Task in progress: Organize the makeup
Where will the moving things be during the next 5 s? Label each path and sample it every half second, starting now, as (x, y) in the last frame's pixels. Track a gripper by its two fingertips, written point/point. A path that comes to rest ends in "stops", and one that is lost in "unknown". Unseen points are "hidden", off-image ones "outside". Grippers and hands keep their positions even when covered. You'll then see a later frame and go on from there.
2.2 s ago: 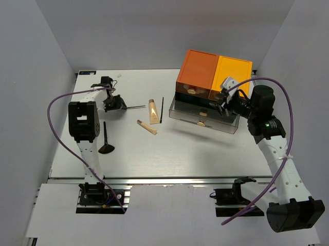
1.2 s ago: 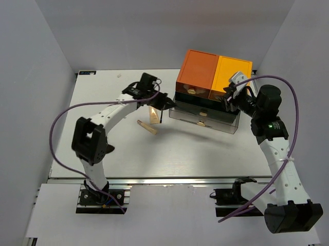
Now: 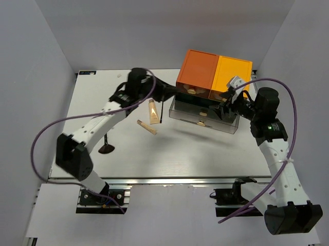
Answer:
black makeup pencil: (162, 110) (162, 110) (162, 110) (162, 110) (162, 110) (160, 107) (157, 103) (155, 98) (163, 99) (190, 93) (197, 113)
robot's left gripper: (177, 91)/(178, 89) (150, 97)/(158, 94) (157, 101)/(163, 101) (160, 106)/(165, 106) (160, 107)/(164, 107) (161, 111)/(162, 111) (161, 111)/(161, 111) (155, 99)/(155, 99) (160, 100)/(160, 100) (189, 99)/(189, 99) (200, 99)/(200, 100)
robot's right gripper: (209, 105)/(218, 94) (205, 105)/(213, 95) (206, 105)/(214, 95) (206, 106)/(214, 96) (207, 106)/(215, 96) (208, 106)/(216, 97) (208, 106)/(217, 97) (209, 106)/(218, 96) (209, 105)/(218, 95) (211, 103)/(221, 92) (214, 101)/(225, 90)

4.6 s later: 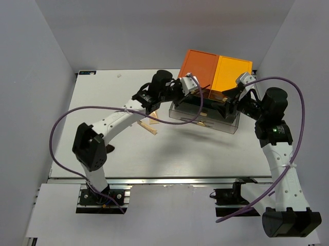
black makeup pencil: (194, 92) (197, 117) (198, 120) stops
black fan brush: (106, 139) hidden (106, 139) (106, 139) (106, 139) (107, 139) (126, 124) (172, 97) (190, 99) (195, 107) (199, 111)
robot's left gripper: (191, 96)/(191, 96) (200, 98)/(200, 102) (189, 86)/(198, 99) (106, 94)/(108, 93) (94, 136)/(105, 132) (102, 131)/(109, 129) (111, 125)/(112, 124) (181, 86)/(182, 86) (208, 92)/(208, 92) (203, 90)/(205, 105) (187, 71)/(199, 82)
robot's right gripper: (212, 102)/(222, 92) (214, 101)/(225, 90) (214, 101)/(225, 90) (211, 105)/(220, 95) (209, 109)/(217, 100) (208, 109)/(215, 100) (208, 109)/(216, 100) (221, 93)/(221, 93) (233, 87)/(233, 87) (219, 100)/(229, 91) (206, 122)/(206, 122)

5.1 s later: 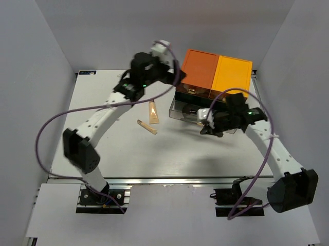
clear drawer with gold handle: (204, 115) (205, 109) (208, 100) stops
clear drawer with gold handle: (206, 108) (206, 108) (206, 108) (206, 108) (206, 108) (206, 109) (205, 112) (205, 112) (205, 112) (205, 112) (204, 115)
robot's left gripper: (170, 68)/(185, 74) (140, 110)/(148, 102) (171, 119)/(176, 112) (193, 124)/(198, 116) (200, 118)/(203, 110) (202, 115)/(203, 112) (195, 126)/(195, 124) (200, 121)/(203, 115) (199, 123)/(202, 117) (202, 119)/(203, 116) (195, 128)/(195, 127)
robot's right gripper: (200, 133)/(200, 133) (203, 122)/(203, 122) (207, 108)/(207, 108) (209, 108)/(209, 108) (213, 98)/(219, 90) (214, 99)/(220, 91) (213, 102)/(219, 94) (211, 104)/(217, 96) stops

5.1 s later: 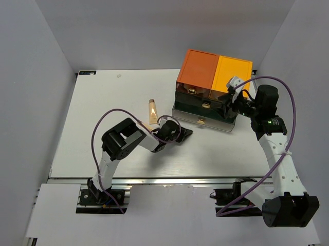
large beige tube: (153, 112) (153, 112) (153, 112) (153, 112) (153, 112) (155, 110) (161, 103) (180, 103) (187, 104) (190, 102) (187, 101)
robot's left gripper: (192, 132)/(192, 131) (195, 123)/(199, 118) (131, 114)/(139, 103) (107, 140)/(115, 127) (107, 143)/(115, 130) (113, 139)/(121, 127) (118, 136)/(125, 124) (122, 138)/(129, 126) (121, 139)/(128, 127) stops
robot's right gripper: (211, 106)/(217, 98) (207, 116)/(214, 102) (176, 130)/(179, 120) (141, 111)/(154, 105) (149, 109)/(160, 106) (150, 110)/(152, 110) (154, 97)/(155, 95) (179, 107)/(179, 105) (183, 101)/(183, 100) (186, 101)/(186, 99) (183, 98)/(184, 96)

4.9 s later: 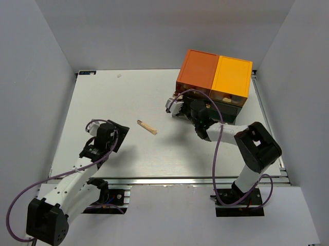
large beige tube: (187, 100) (189, 103) hidden (189, 112) stops
slim beige tube: (147, 127) (147, 127) (147, 127) (147, 127) (147, 127) (145, 131) (175, 112) (195, 105) (196, 107) (193, 115) (192, 117)
robot's left gripper: (121, 140)/(128, 128) (120, 141)/(127, 129) (120, 142)/(126, 129) (129, 135)/(132, 130) (140, 130)/(147, 123) (144, 131)/(144, 131) (176, 113)/(176, 113) (197, 102)/(197, 101) (196, 103)/(196, 100) (191, 109)/(193, 101) (179, 100)/(179, 100)
robot's right gripper: (183, 98)/(184, 96) (182, 102)/(185, 98) (183, 106)/(186, 99) (182, 90)/(182, 89) (186, 101)/(190, 94) (194, 98)/(199, 92) (205, 95)/(205, 95) (209, 94)/(209, 94) (210, 94)/(210, 94) (206, 100)/(208, 98) (197, 124)/(197, 124)

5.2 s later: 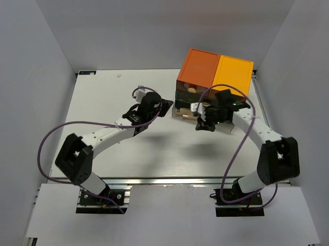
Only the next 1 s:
clear drawer with gold handle: (204, 116) (205, 112) (206, 109)
robot's left gripper: (171, 102)/(171, 102) (135, 119)/(143, 106) (132, 124)/(141, 112)
robot's right gripper: (195, 129)/(195, 129) (201, 122)/(201, 122) (203, 115)/(203, 115)

